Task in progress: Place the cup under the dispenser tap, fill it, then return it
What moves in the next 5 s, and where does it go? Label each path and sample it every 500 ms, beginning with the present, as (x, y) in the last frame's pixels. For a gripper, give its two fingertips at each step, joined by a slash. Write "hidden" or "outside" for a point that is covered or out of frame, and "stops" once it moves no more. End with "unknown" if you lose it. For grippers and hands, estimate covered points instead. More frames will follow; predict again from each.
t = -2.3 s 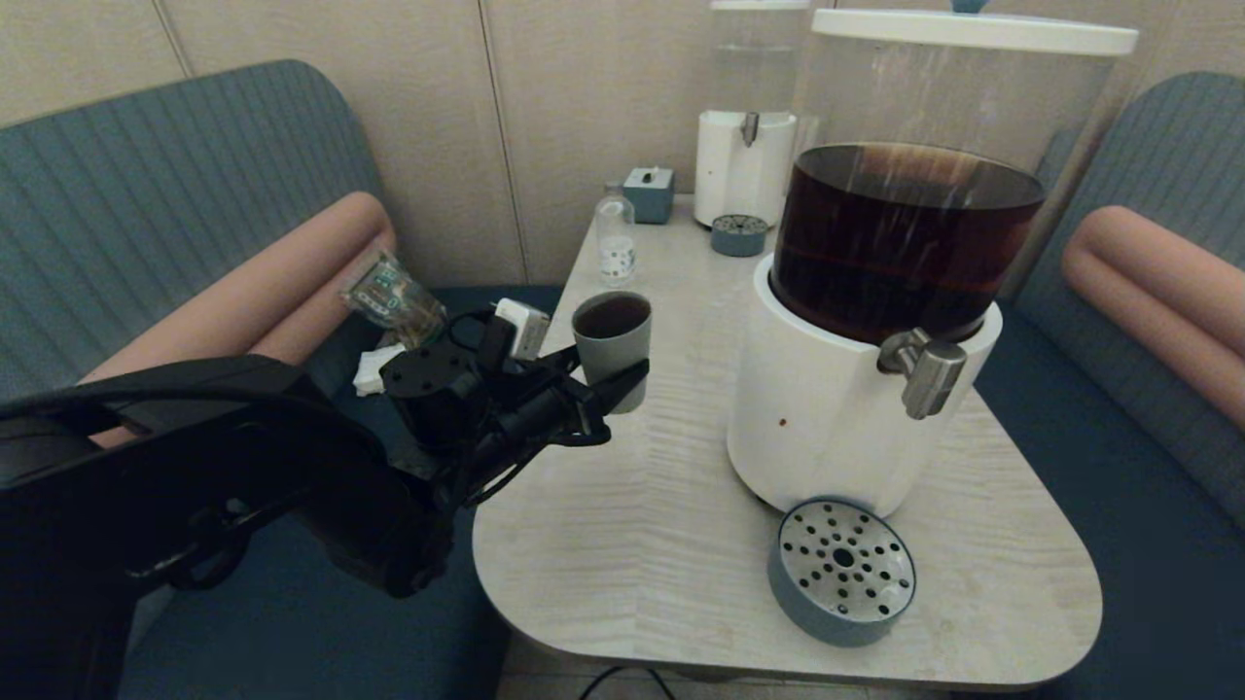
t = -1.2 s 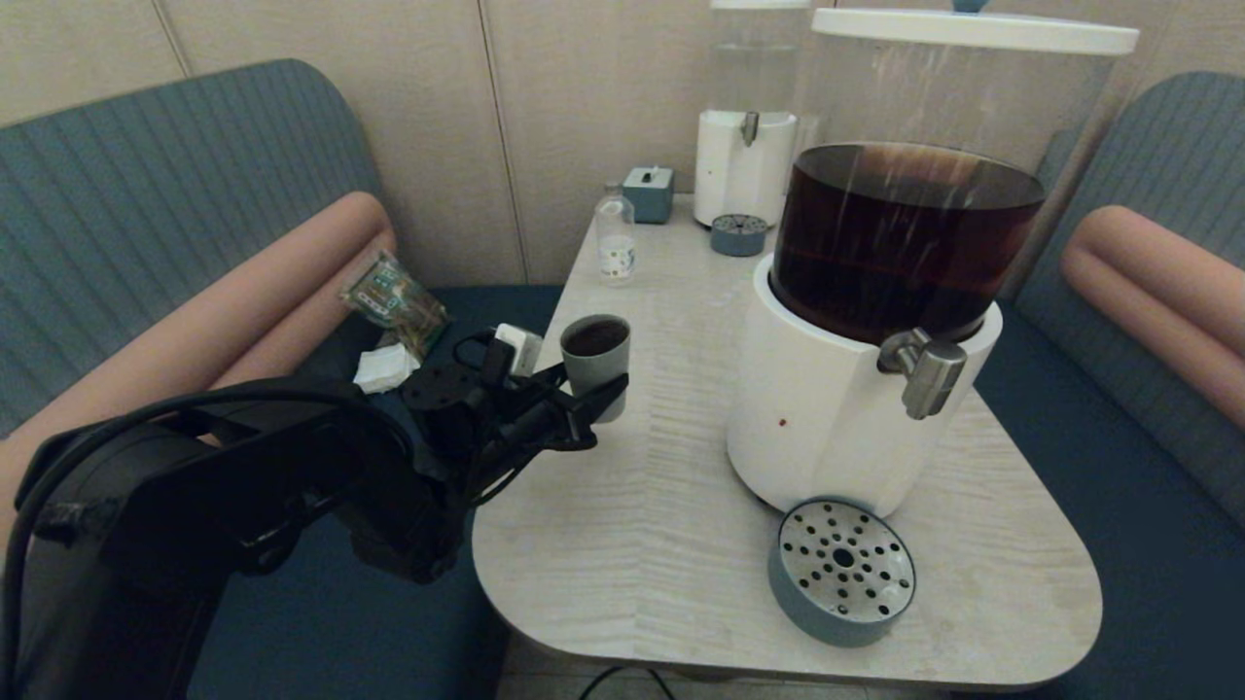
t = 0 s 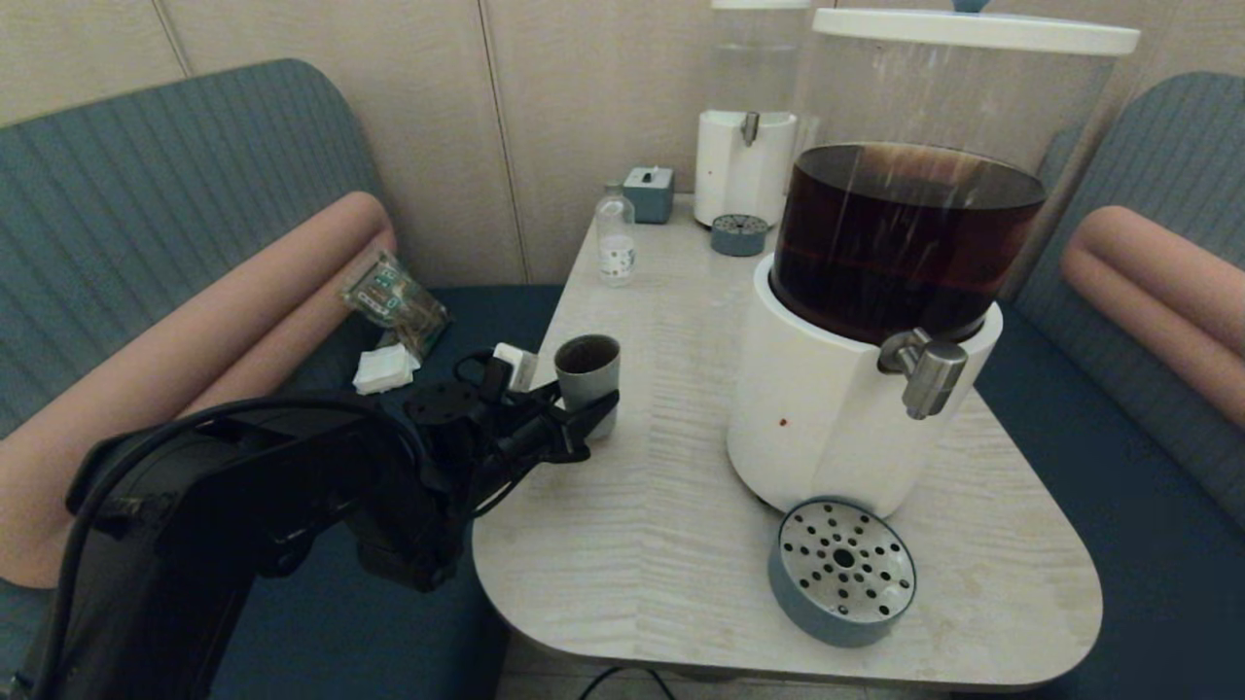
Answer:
robot's left gripper: (578, 374)/(613, 388) (580, 380)/(614, 394) (581, 382)/(615, 396) (581, 381)/(615, 395) (581, 383)/(615, 396) (581, 384)/(615, 397) (581, 384)/(616, 398) (574, 380)/(623, 400) (571, 383)/(625, 405) stops

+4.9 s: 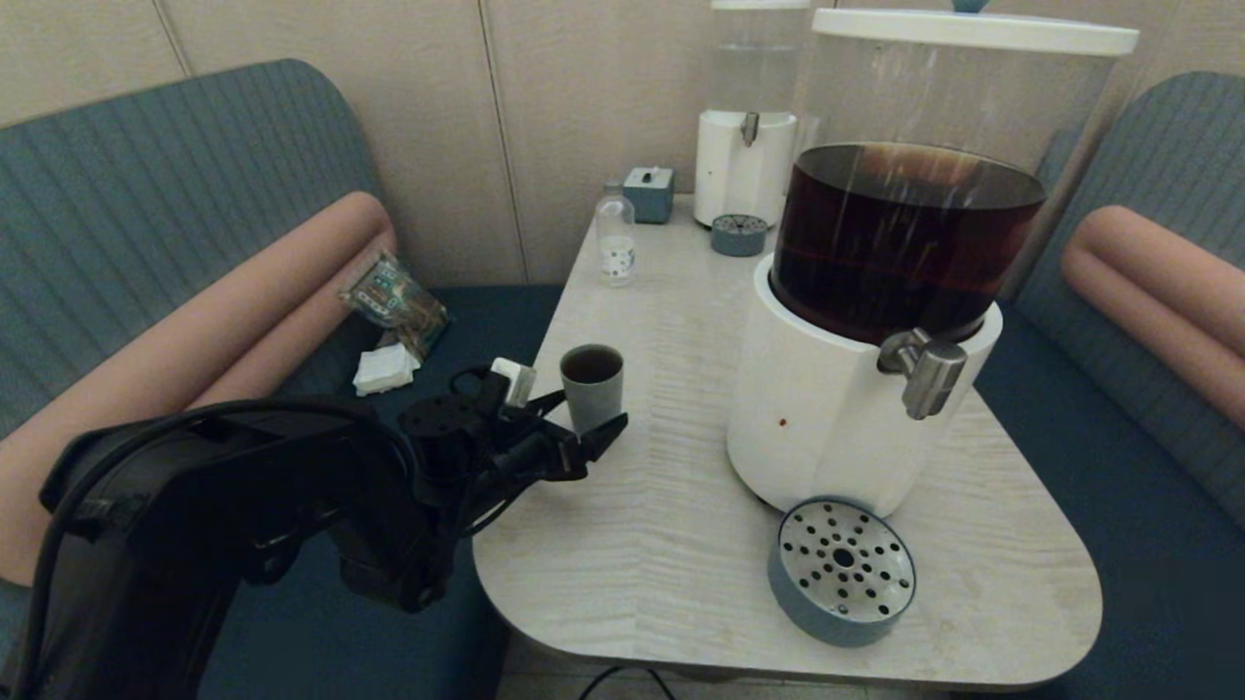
robot's left gripper: (565, 389)/(623, 413) (558, 392)/(618, 416) (549, 398)/(611, 424) (526, 411)/(591, 439) (450, 405)/(528, 439) (351, 403)/(407, 430) (112, 330)/(114, 330) outside outside outside outside

